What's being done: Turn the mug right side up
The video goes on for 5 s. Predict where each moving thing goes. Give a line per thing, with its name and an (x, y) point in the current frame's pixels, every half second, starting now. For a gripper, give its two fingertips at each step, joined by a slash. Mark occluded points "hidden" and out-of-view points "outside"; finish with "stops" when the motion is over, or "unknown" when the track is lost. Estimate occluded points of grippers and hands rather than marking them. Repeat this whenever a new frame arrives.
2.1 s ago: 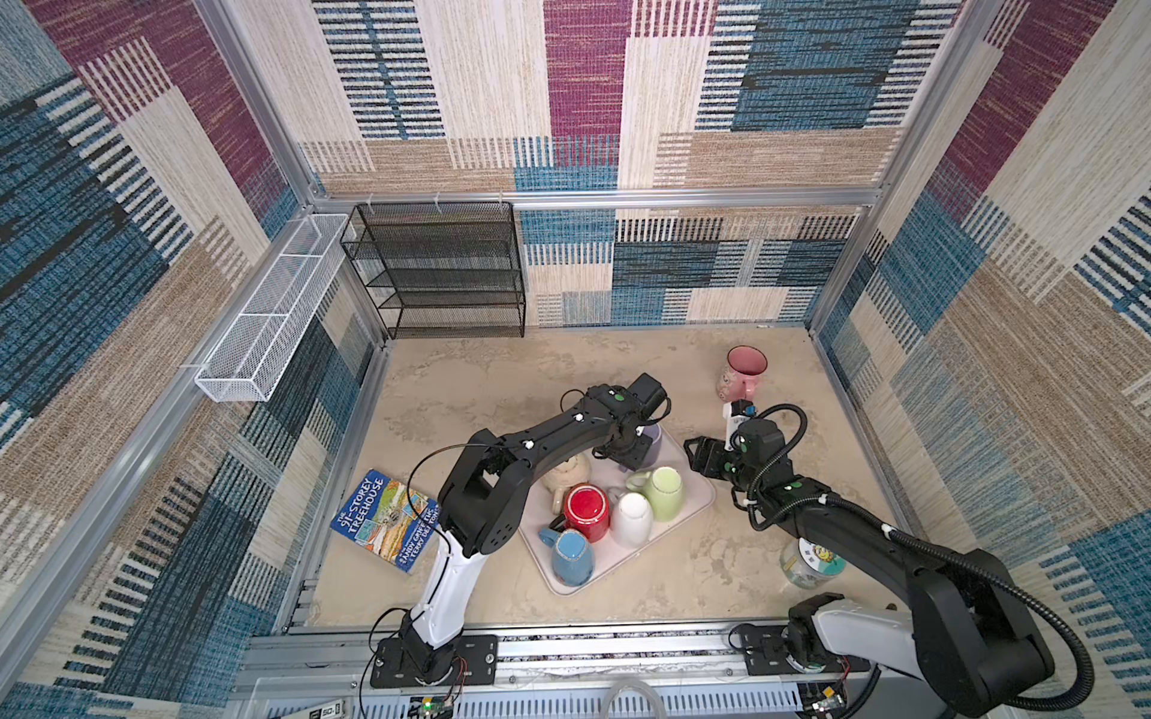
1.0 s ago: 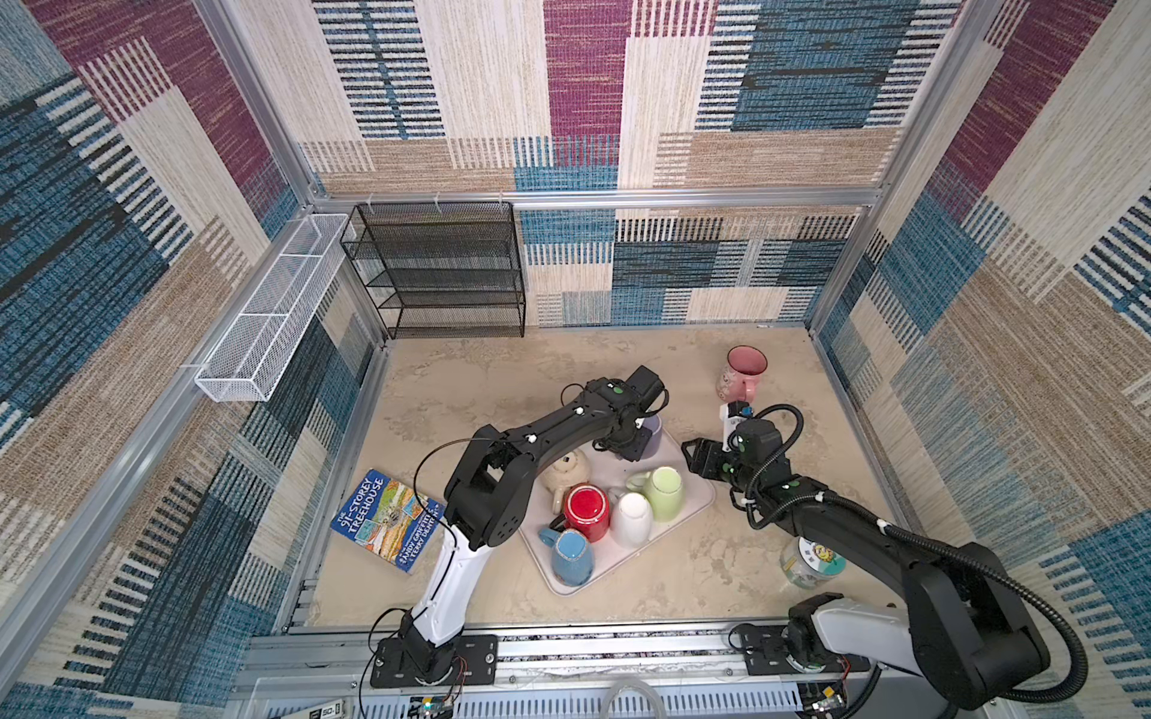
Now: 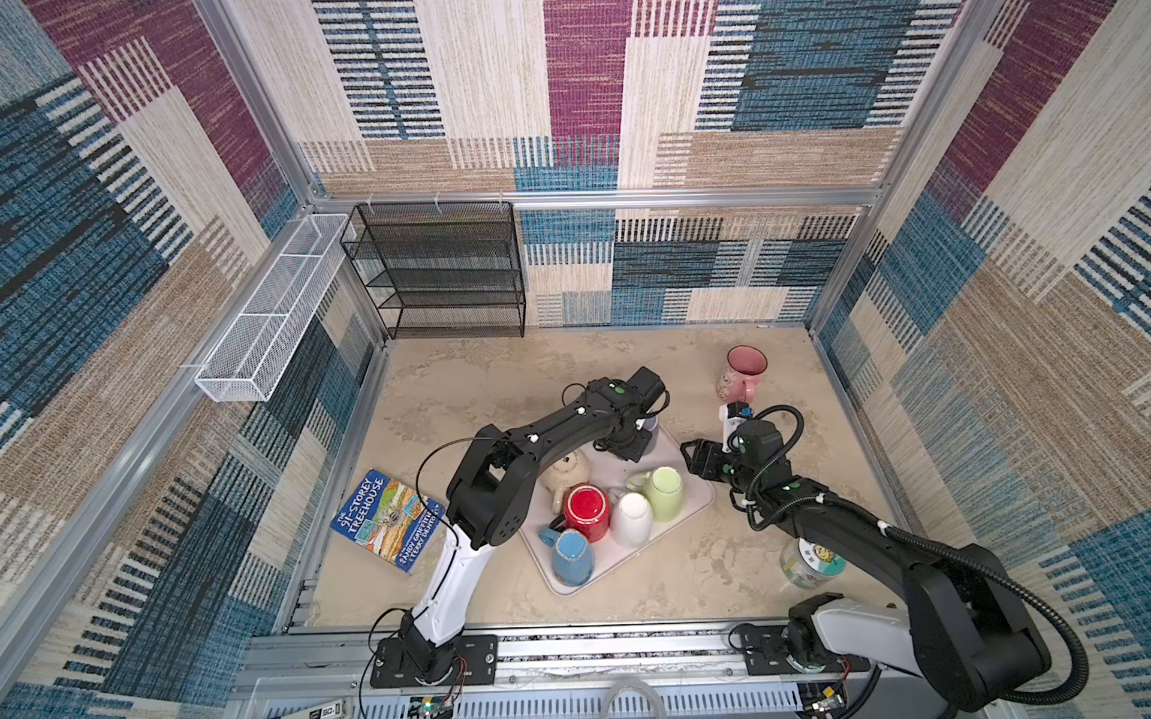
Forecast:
purple mug: (642, 435) (646, 415) (638, 391) (631, 366) (630, 351) (633, 344) stops
robot's left gripper: (623, 449)/(629, 452) (624, 433)/(630, 436) (615, 421)/(621, 423) (621, 399)/(625, 399) (632, 382)/(634, 383) (636, 379)/(637, 379) (636, 372)/(637, 372) (638, 373)/(639, 374) (638, 374)/(639, 375) (638, 377)/(639, 377) (635, 383)/(638, 385)
robot's right gripper: (682, 447)/(708, 452) (680, 445)/(706, 448) (672, 441)/(690, 435) (662, 434)/(666, 427) (656, 409)/(656, 403) (652, 392)/(650, 386) (648, 381)/(647, 376) stops

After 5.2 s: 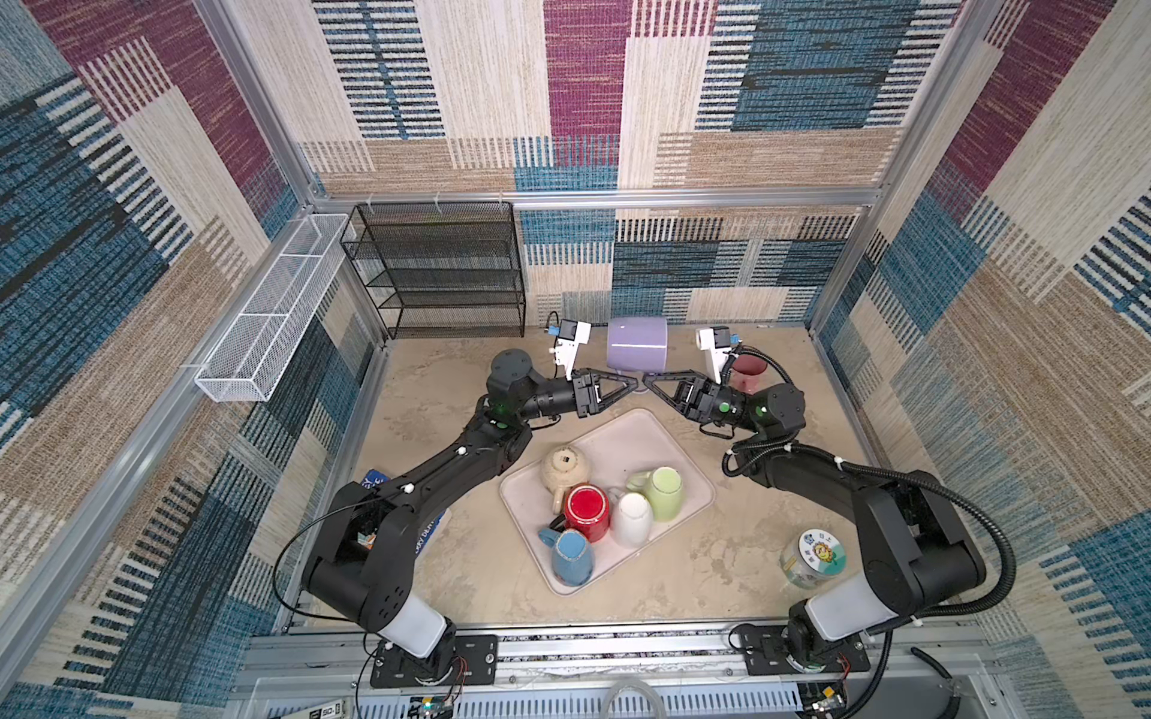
purple mug: (637, 345) (637, 345) (637, 345) (636, 347) (635, 348) (633, 347) (634, 346) (634, 346) (635, 345) (648, 336) (670, 342)
robot's left gripper: (634, 382)/(637, 383) (634, 383)/(635, 384) (634, 381)/(636, 382) (635, 381)/(637, 382) (634, 384)/(636, 385) (633, 384)/(634, 385) (632, 383)/(634, 384) (634, 384)/(636, 385) (630, 386)/(637, 390) (605, 381)/(628, 391) (531, 419)/(577, 428)
robot's right gripper: (646, 379)/(645, 378) (645, 382)/(644, 380) (640, 379)/(638, 376) (637, 378)/(636, 377) (638, 381)/(637, 379) (641, 380)/(638, 377) (639, 378)/(637, 376) (640, 379)/(638, 377) (643, 377)/(642, 375) (652, 360)/(654, 359) (673, 367)/(679, 368)

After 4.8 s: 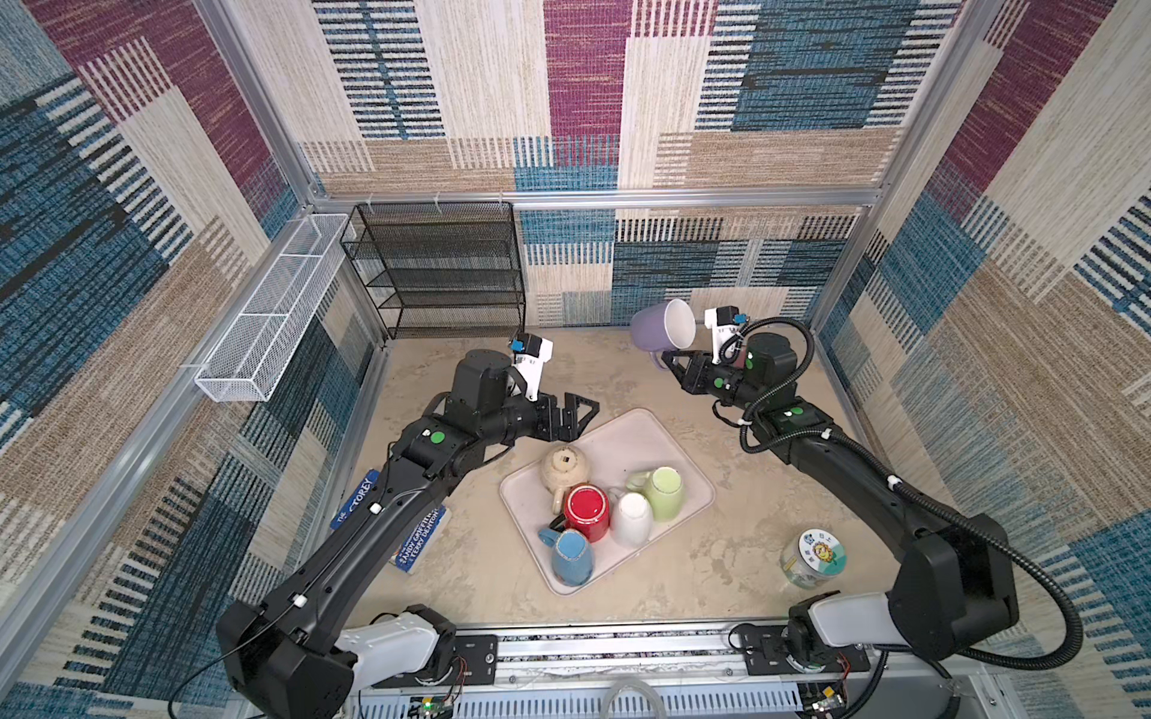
purple mug: (662, 327) (682, 363) (687, 377) (694, 379) stops
robot's left gripper: (558, 401)/(598, 407) (509, 441)/(556, 453) (503, 446)/(550, 459) stops
robot's right gripper: (664, 354)/(669, 355) (682, 386)/(688, 387) (689, 397)/(696, 397) (698, 399)/(705, 399) (700, 399)/(708, 399) (692, 384)/(717, 385) (684, 406)/(714, 404) (679, 475)/(707, 473) (662, 491)/(688, 489) (652, 485)/(676, 483) (650, 465)/(679, 462)

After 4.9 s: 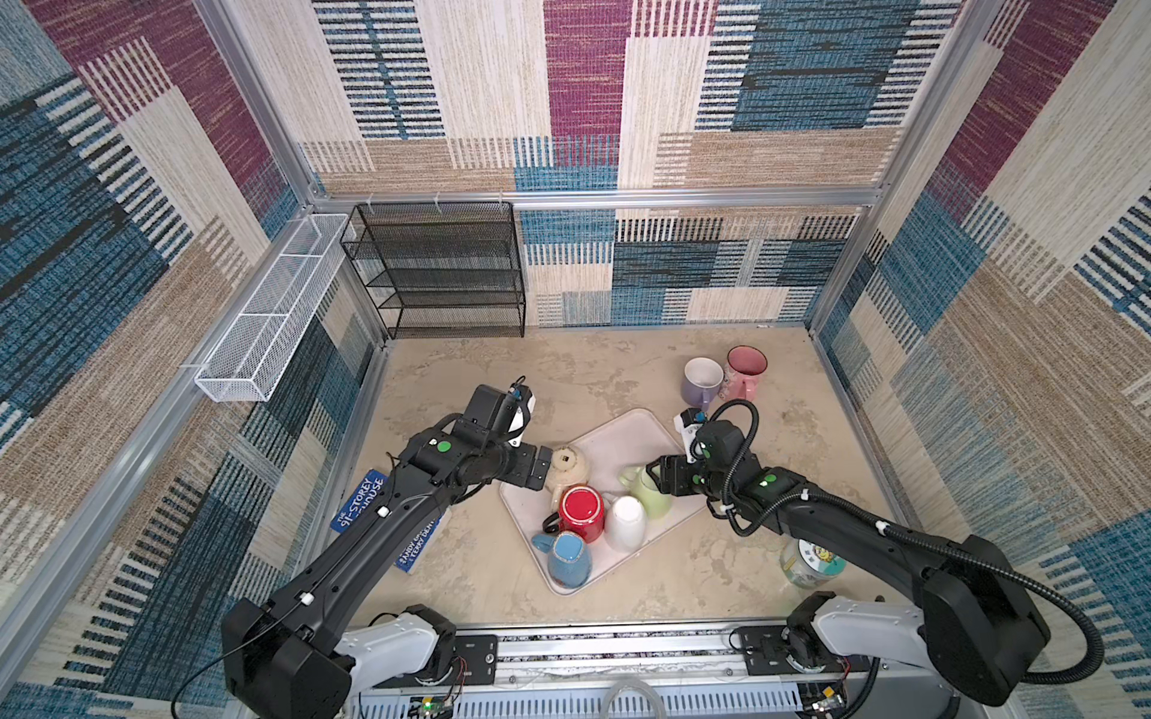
light green mug: (649, 491) (647, 489) (648, 484) (649, 465) (648, 445) (644, 441) (644, 440) (644, 440) (651, 446) stops
robot's left gripper: (501, 451)/(548, 465) (502, 451)/(548, 465) (503, 451)/(550, 465) (505, 452)/(551, 466) (521, 444)/(559, 455) (572, 414)/(601, 430) (612, 403)/(626, 424) (623, 425)/(629, 441) (629, 435)/(634, 452) stops
robot's right gripper: (649, 469)/(677, 467) (653, 473)/(685, 466) (650, 502)/(684, 496) (656, 479)/(692, 478) (668, 450)/(704, 452) (680, 430)/(715, 435) (694, 372)/(727, 380) (696, 383)/(726, 389) (702, 421)/(732, 427) (701, 446)/(728, 451) (699, 448)/(726, 454)

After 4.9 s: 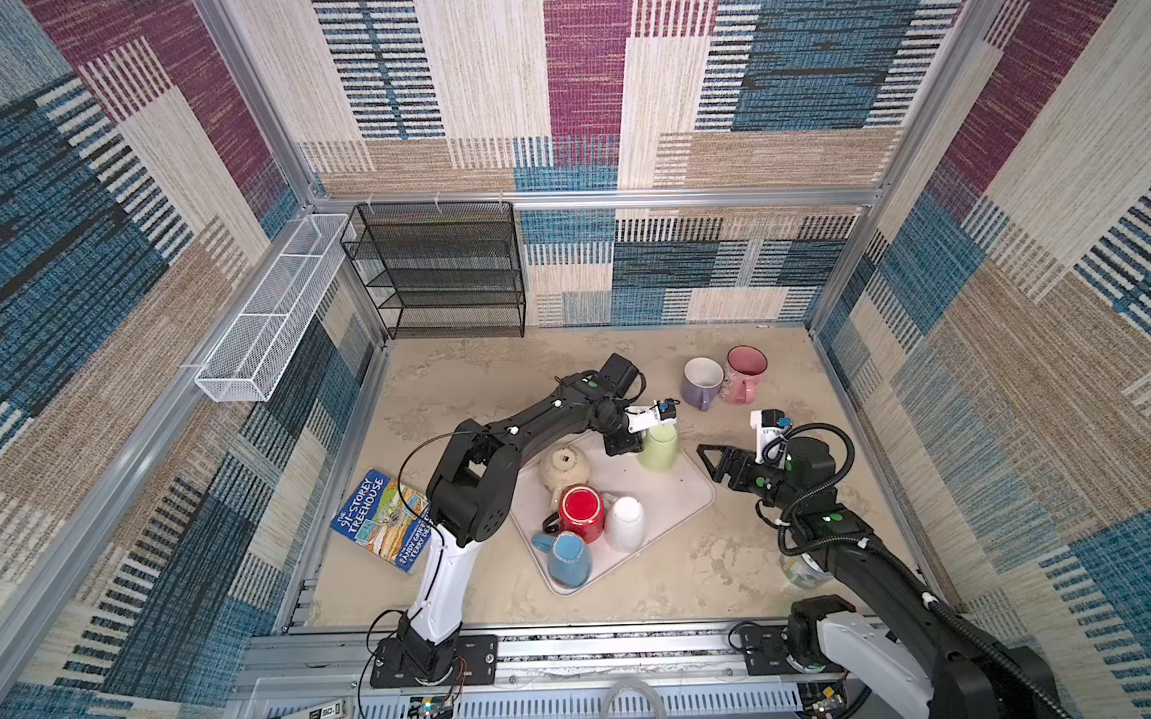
light green mug: (656, 444) (659, 446) (661, 452) (668, 446) (666, 437) (660, 432) (655, 428) (643, 404) (635, 386) (633, 380) (633, 375)
robot's left gripper: (637, 438)/(640, 451) (642, 439)/(644, 450) (642, 444)/(643, 447) (647, 431)/(648, 436) (643, 423)/(644, 428) (631, 429)/(634, 434) (627, 435)/(631, 438) (620, 421)/(623, 422) (617, 405)/(620, 406) stops
robot's right gripper: (699, 448)/(726, 454) (698, 450)/(725, 456) (699, 452)/(725, 457) (698, 450)/(725, 455) (701, 442)/(727, 445) (698, 447)/(721, 446) (694, 450)/(714, 448) (687, 460)/(698, 454) (658, 456)/(662, 444) (646, 433)/(648, 419) (638, 416)/(640, 405)

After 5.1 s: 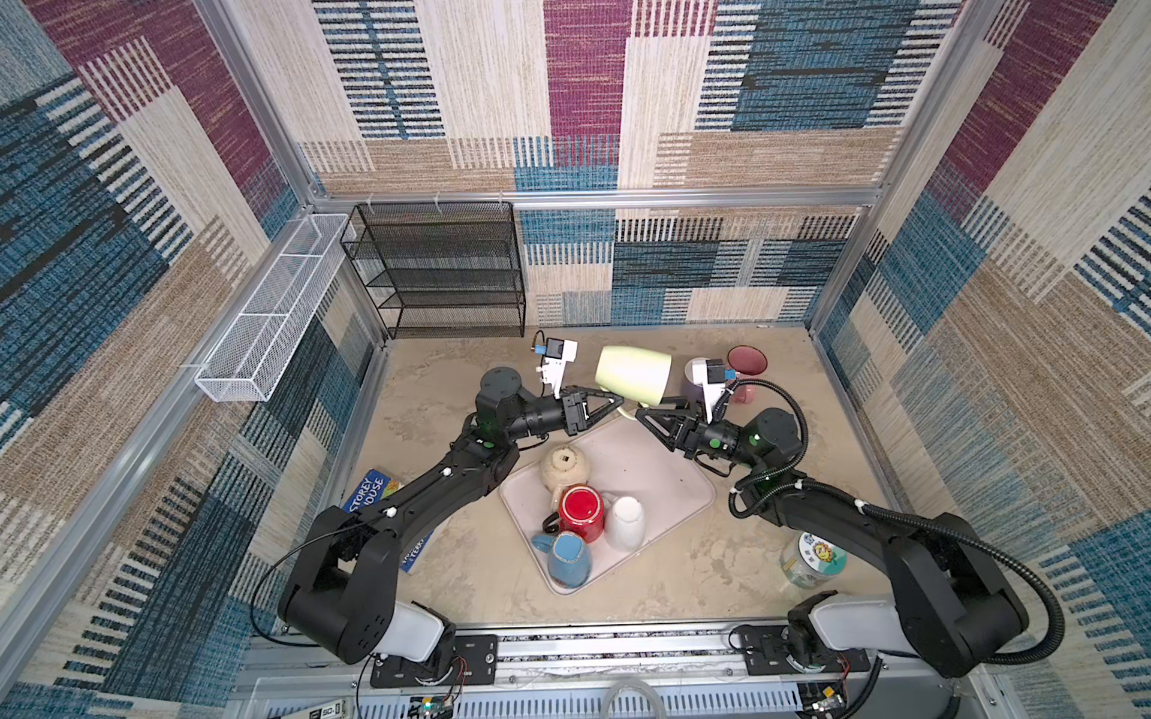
light green mug: (633, 374) (630, 371) (635, 367) (641, 356) (644, 347) (643, 348) (653, 351) (663, 359) (665, 372) stops
robot's left gripper: (620, 397)/(622, 398) (621, 396)/(623, 397) (622, 395)/(623, 396) (607, 393)/(621, 402) (549, 393)/(590, 405) (523, 419)/(568, 432) (520, 420)/(565, 434) (521, 423)/(566, 437) (521, 425)/(566, 440) (523, 425)/(567, 441) (530, 430)/(574, 453)
robot's right gripper: (637, 413)/(639, 403) (630, 404)/(631, 399) (631, 400)/(632, 398) (639, 391)/(640, 390) (643, 372)/(647, 371) (645, 373)/(651, 372) (655, 376)/(661, 375) (661, 377)/(667, 376) (668, 396)/(674, 394) (664, 397)/(678, 392) (658, 384)/(689, 374)

